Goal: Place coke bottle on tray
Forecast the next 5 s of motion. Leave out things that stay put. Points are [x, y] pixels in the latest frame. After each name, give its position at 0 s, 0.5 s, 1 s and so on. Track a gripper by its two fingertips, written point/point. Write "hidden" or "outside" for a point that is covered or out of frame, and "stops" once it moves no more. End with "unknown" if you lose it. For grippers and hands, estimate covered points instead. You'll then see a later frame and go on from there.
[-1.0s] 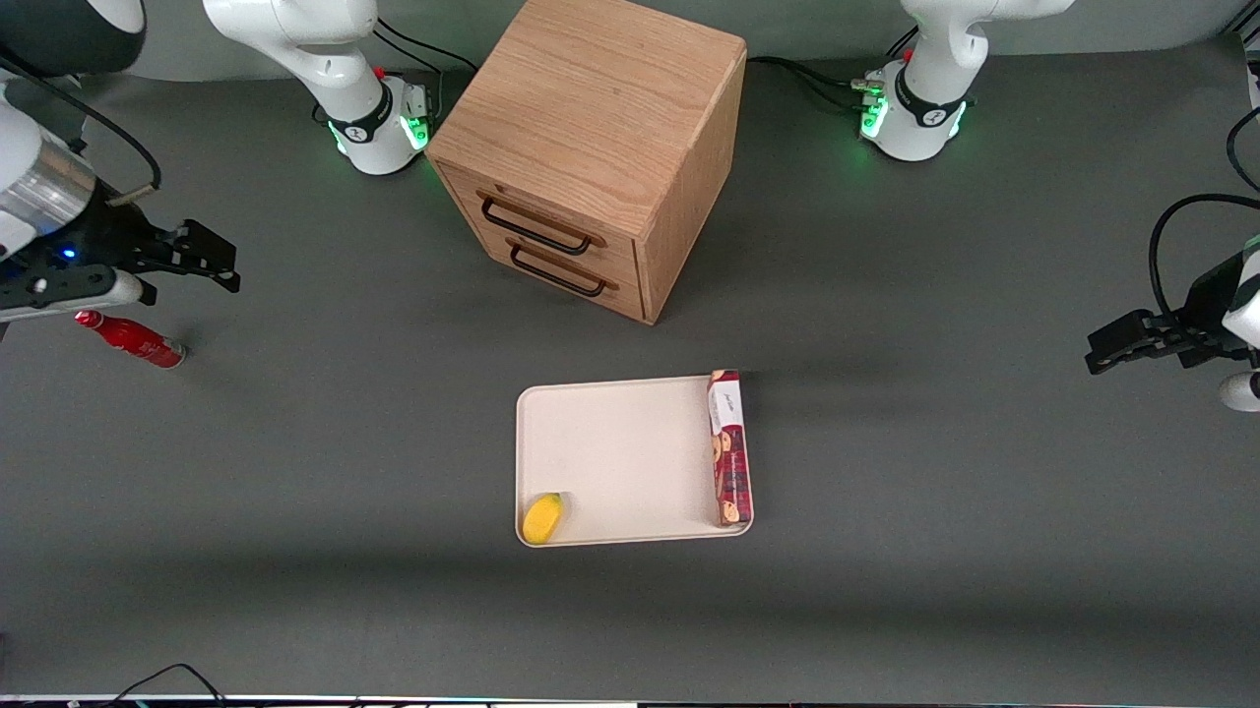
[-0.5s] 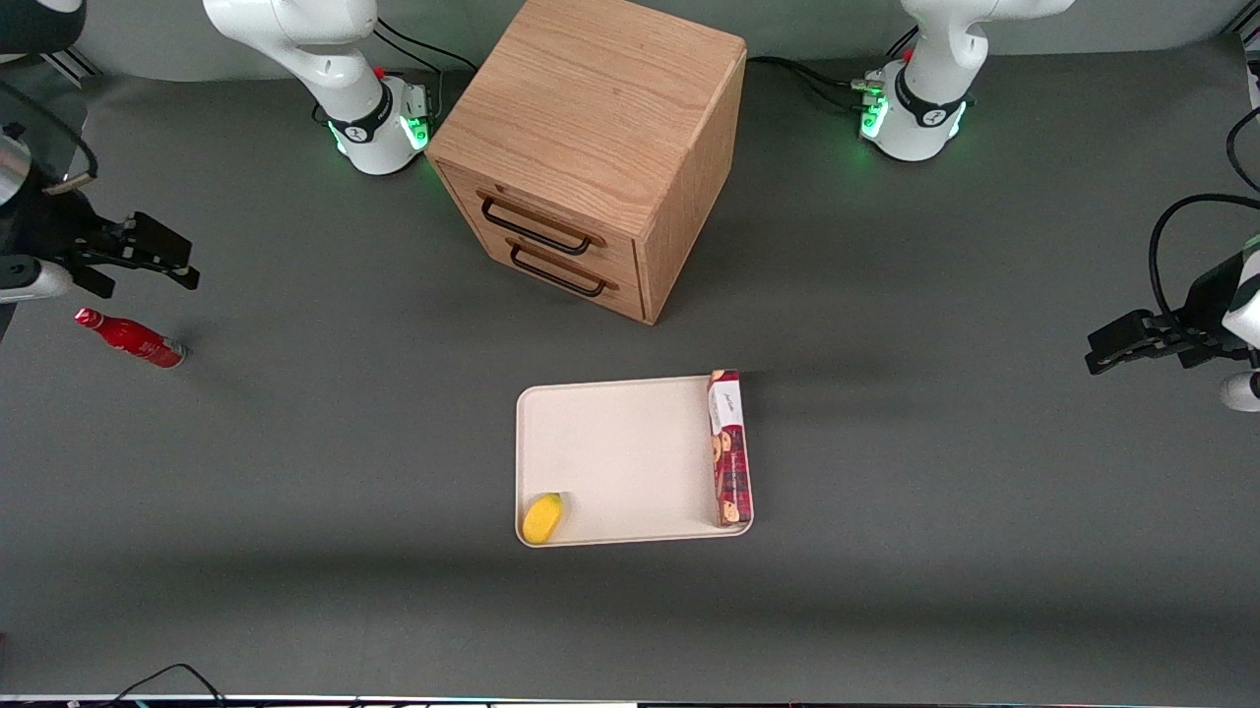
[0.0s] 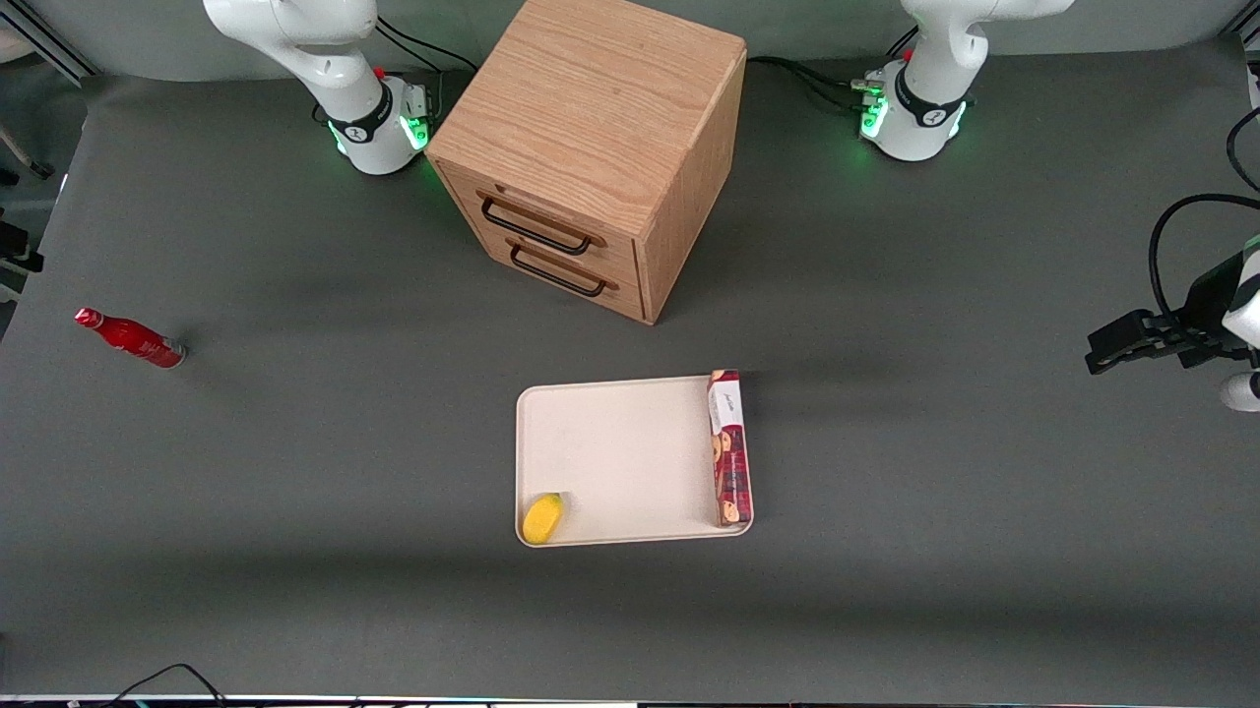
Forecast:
red coke bottle: [134, 338] [134, 338] [134, 338] [134, 338] [117, 335] [81, 329] [169, 338] [383, 361] [497, 380] [519, 396] [541, 413]
left gripper: [39, 271]/[39, 256] [75, 317]/[73, 301] [116, 328]/[114, 311] [111, 326]/[110, 312] [104, 328]/[104, 317] outside outside [467, 368]/[472, 352] [475, 371]/[482, 355] [490, 378]/[500, 361] [506, 385]/[517, 368]

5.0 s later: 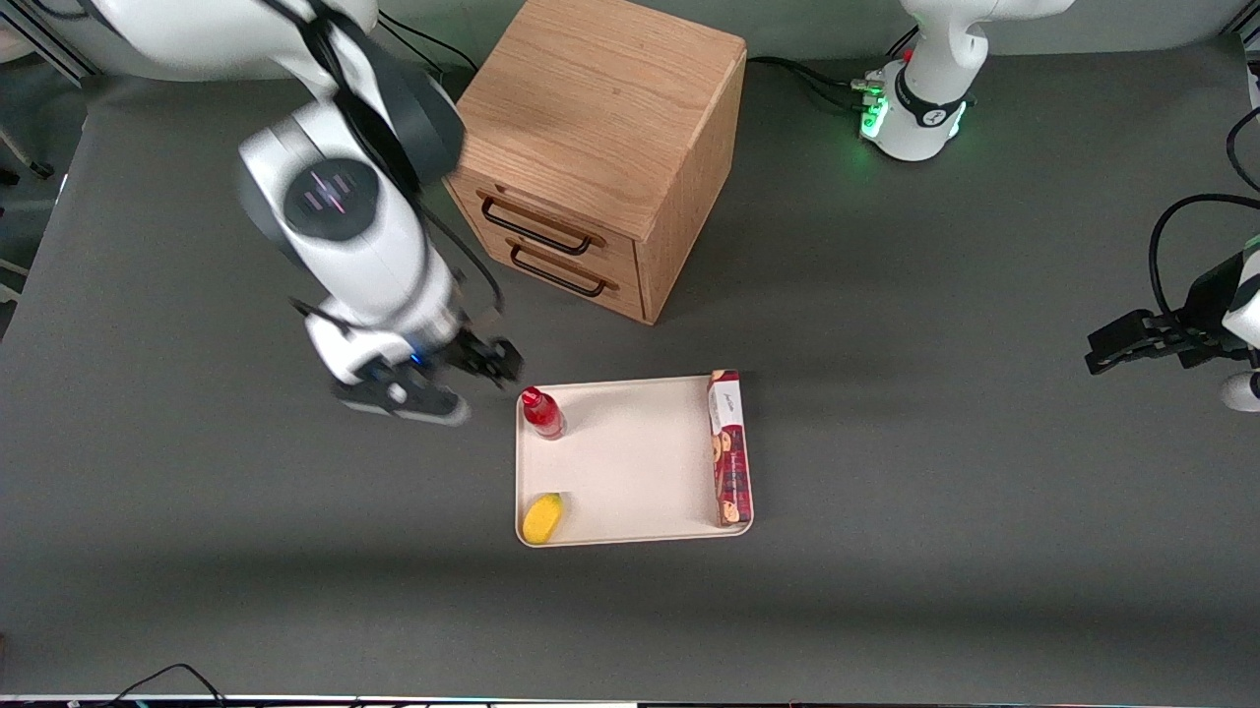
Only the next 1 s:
left gripper: [506, 385]/[518, 368] [385, 333]/[391, 316] [264, 281]/[265, 265]

